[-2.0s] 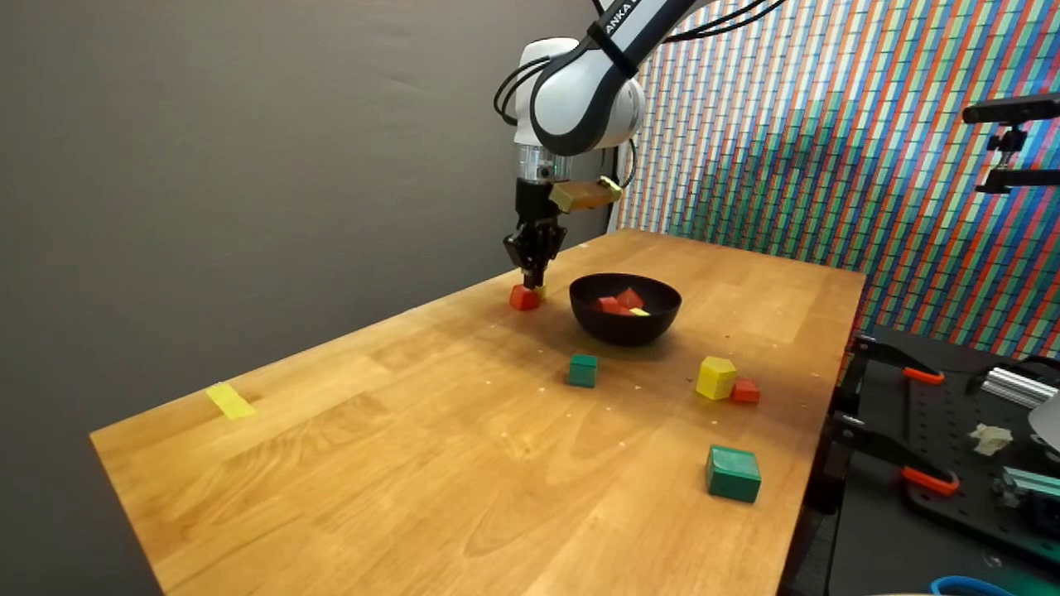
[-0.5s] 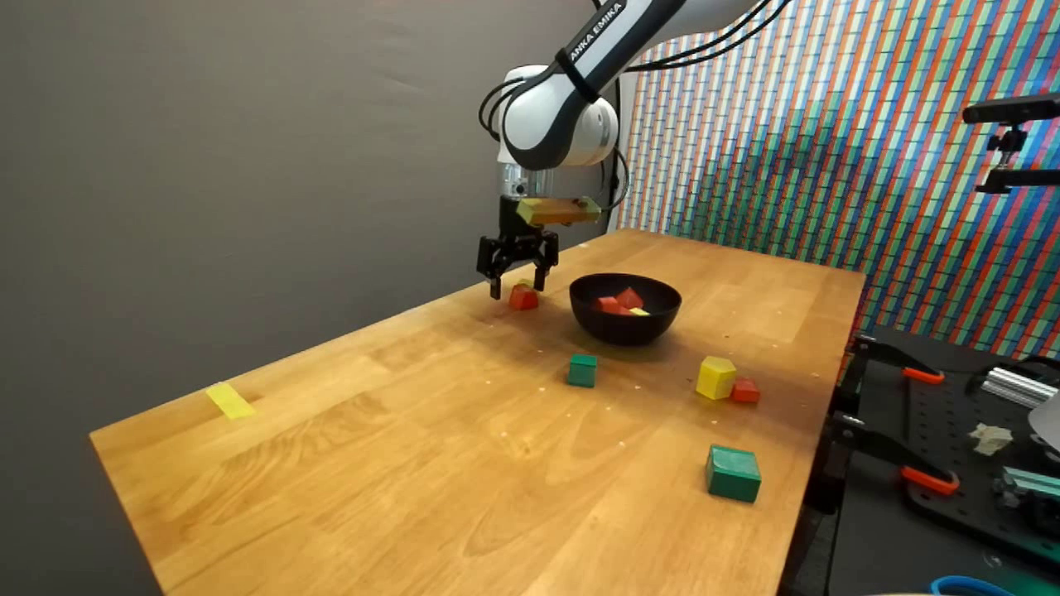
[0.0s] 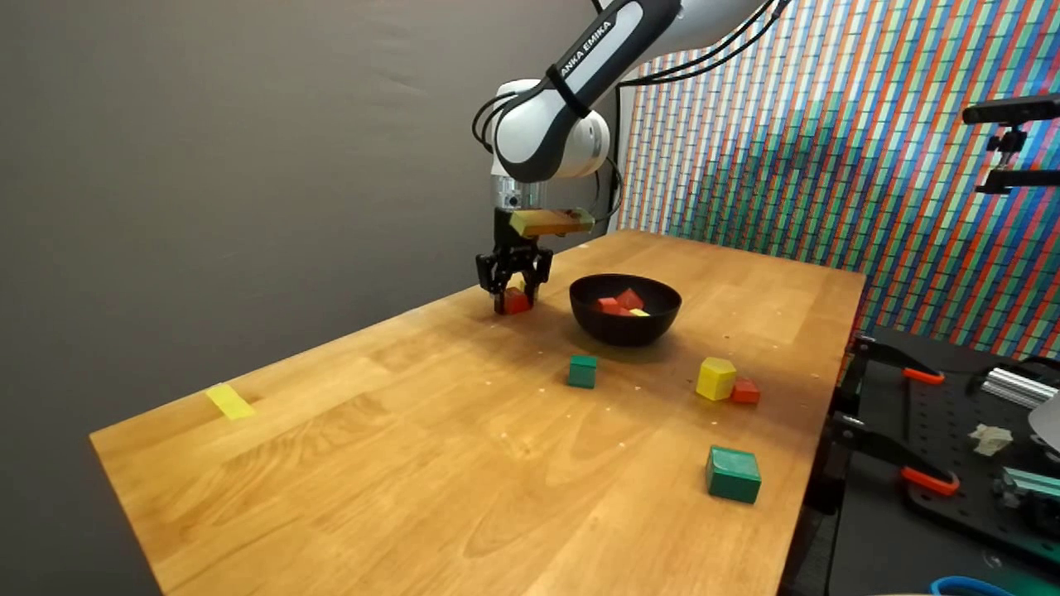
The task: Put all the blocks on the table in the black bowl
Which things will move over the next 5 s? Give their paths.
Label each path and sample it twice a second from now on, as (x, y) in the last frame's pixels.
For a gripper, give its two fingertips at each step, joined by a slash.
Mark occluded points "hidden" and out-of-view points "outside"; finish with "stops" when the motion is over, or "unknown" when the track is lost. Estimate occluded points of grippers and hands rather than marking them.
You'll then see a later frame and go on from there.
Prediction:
red trapezoid block: (515, 301) (533, 283) (583, 257) (642, 297) (653, 306) stops
gripper: (528, 307)/(501, 313) (542, 286)/(526, 292) (591, 262)/(576, 267) (654, 282)/(631, 290) (621, 225)/(588, 229) (574, 229)/(544, 236) (559, 256)/(530, 266) (555, 269)/(526, 280) (544, 282)/(519, 292) (544, 298)/(537, 302) (586, 269)/(581, 271)

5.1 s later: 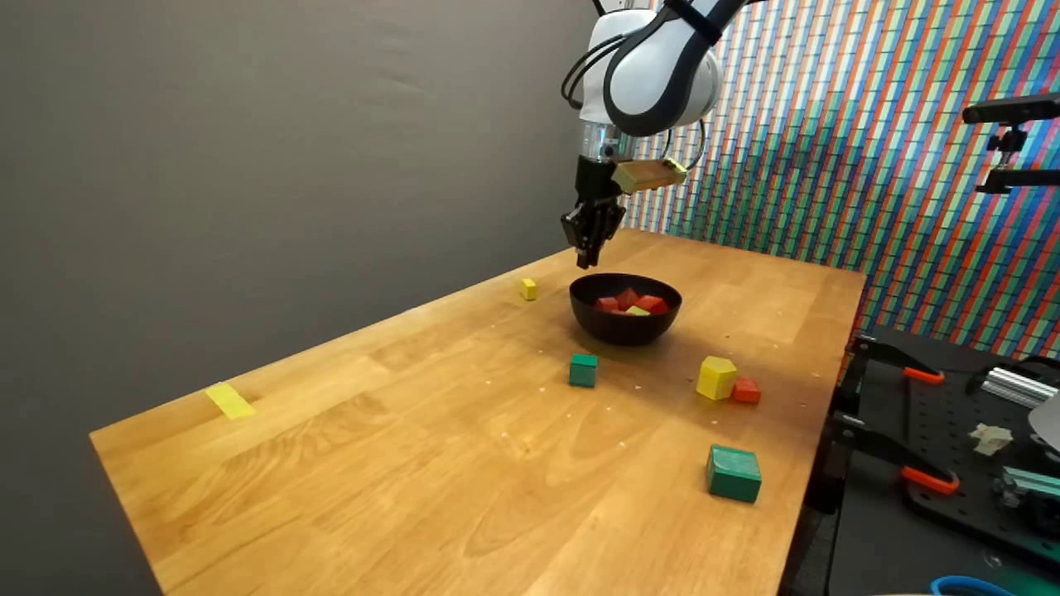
small yellow block: (528, 288) (528, 288) (528, 288) (528, 288) (530, 288) (554, 267) (595, 264) (630, 290) (633, 301) (633, 301) hidden
gripper: (590, 266)/(583, 269) (597, 267)/(582, 273) (571, 276)/(538, 287) (549, 294)/(517, 300) (536, 291)/(525, 292) (543, 266)/(533, 268) (600, 262)/(590, 265) (644, 280)/(622, 287) (644, 267)/(613, 284) (637, 271)/(623, 297) (648, 299)/(633, 326)

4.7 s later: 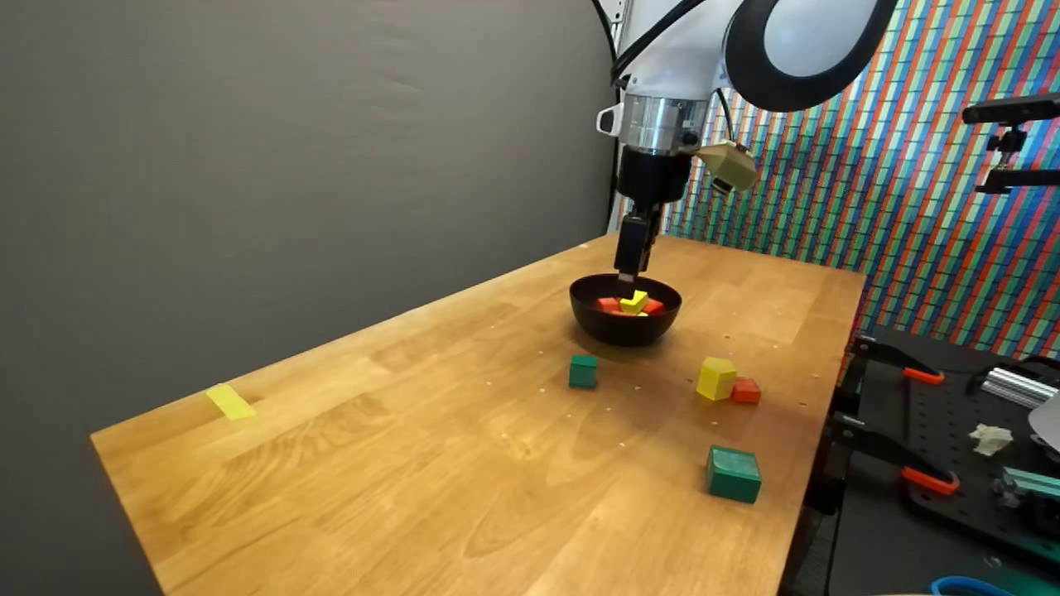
small green block: (583, 371) (583, 371) (583, 371) (583, 371) (583, 371) (583, 371) (582, 372) (577, 377) (576, 334) (578, 290) hidden
gripper: (636, 271)/(624, 297) (643, 326)/(627, 356) (608, 322)/(590, 353) (589, 282)/(569, 322) (589, 292)/(572, 337) (604, 323)/(596, 361) (599, 355)/(593, 385) (587, 372)/(584, 385) (577, 347)/(572, 357) (616, 252)/(607, 258) (655, 272)/(640, 282)

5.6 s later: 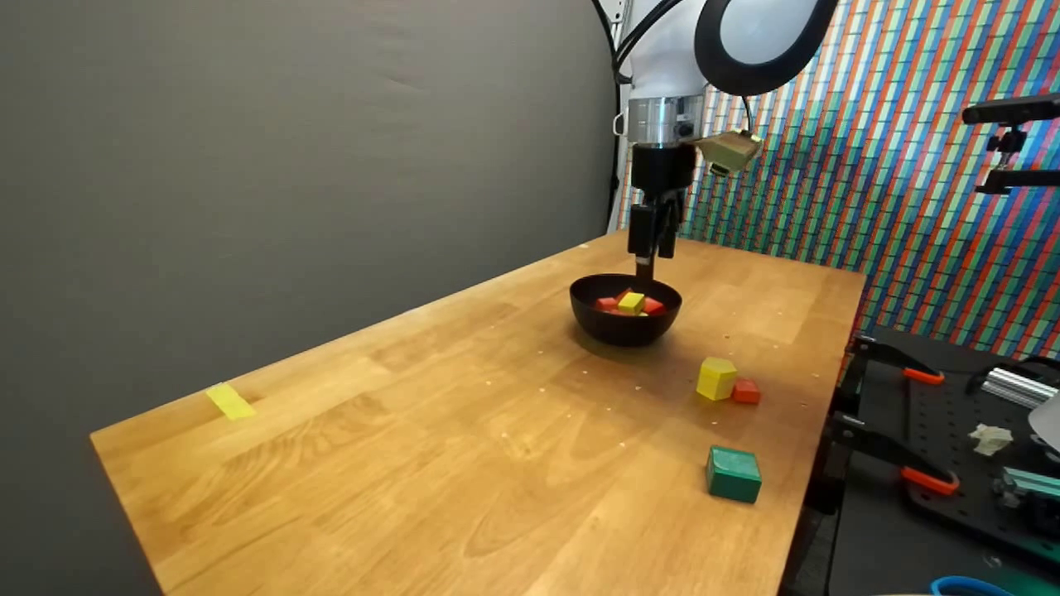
large green block: (732, 473) (732, 473) (732, 473) (732, 473) (732, 473) (740, 477) (752, 482) (707, 391) (645, 311) (611, 308) (595, 306)
gripper: (664, 258)/(645, 280) (659, 257)/(664, 283) (666, 288)/(673, 314) (708, 374)/(740, 414) (735, 435)/(783, 492) (706, 473)/(721, 518) (715, 472)/(722, 505) (684, 400)/(684, 429) (625, 273)/(616, 287) (608, 256)/(596, 270) (628, 227)/(621, 247)

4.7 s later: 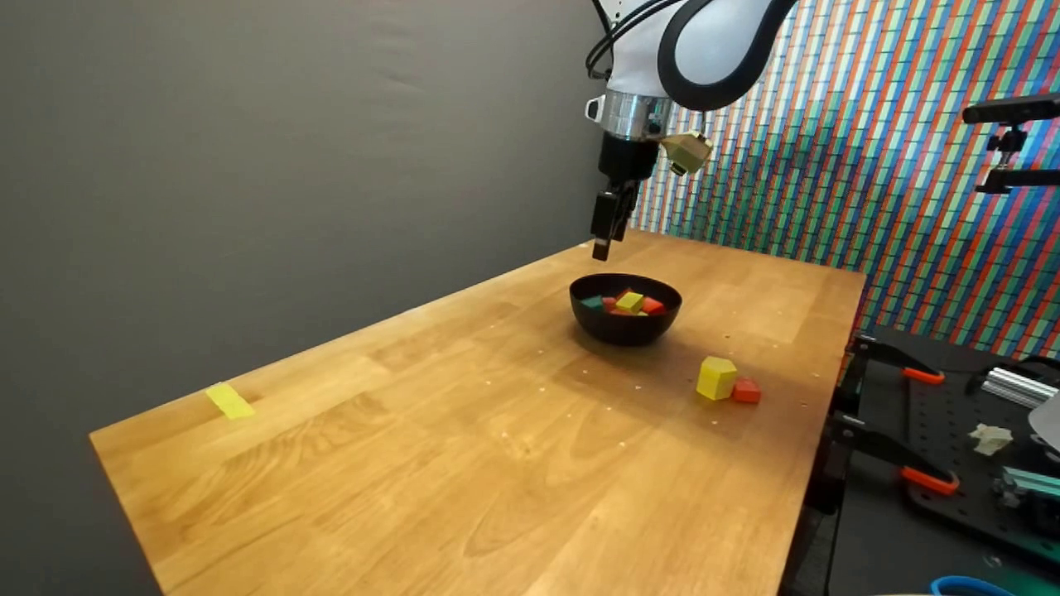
yellow pentagonal block: (715, 377) (715, 377) (715, 377) (715, 377) (715, 377) (716, 377) (707, 371) (681, 332) (648, 270) (615, 282) (603, 301)
gripper: (614, 242)/(599, 260) (654, 219)/(655, 238) (729, 260)/(730, 281) (718, 311)/(686, 334) (733, 307)/(689, 330) (744, 361)/(703, 386) (716, 381)/(696, 393) (681, 345)/(665, 356) (647, 260)/(633, 270) (638, 264)/(618, 283) (676, 290)/(681, 314)

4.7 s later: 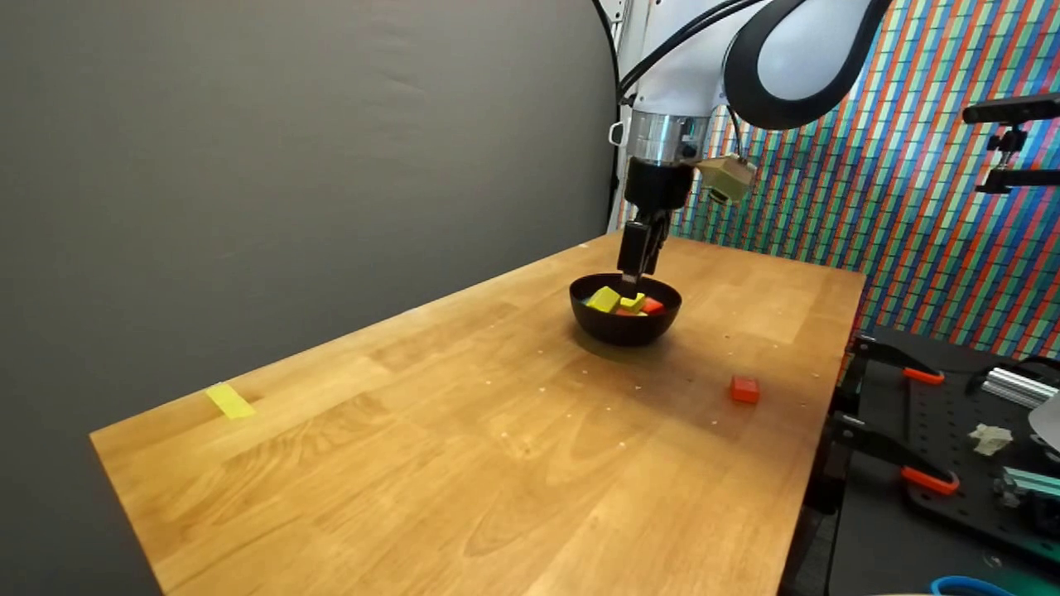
orange-red wedge block: (745, 391) (745, 391) (745, 391) (745, 391) (745, 391) (745, 391) (745, 391) (745, 391) (741, 394) (736, 371) (729, 336)
gripper: (644, 274)/(628, 297) (705, 287)/(719, 308) (735, 280)/(754, 299) (741, 322)/(745, 349) (746, 337)/(735, 371) (726, 360)/(715, 392) (728, 378)/(723, 408) (744, 376)/(742, 405) (762, 395)/(761, 409) (761, 380)/(760, 394) (715, 294)/(713, 305)

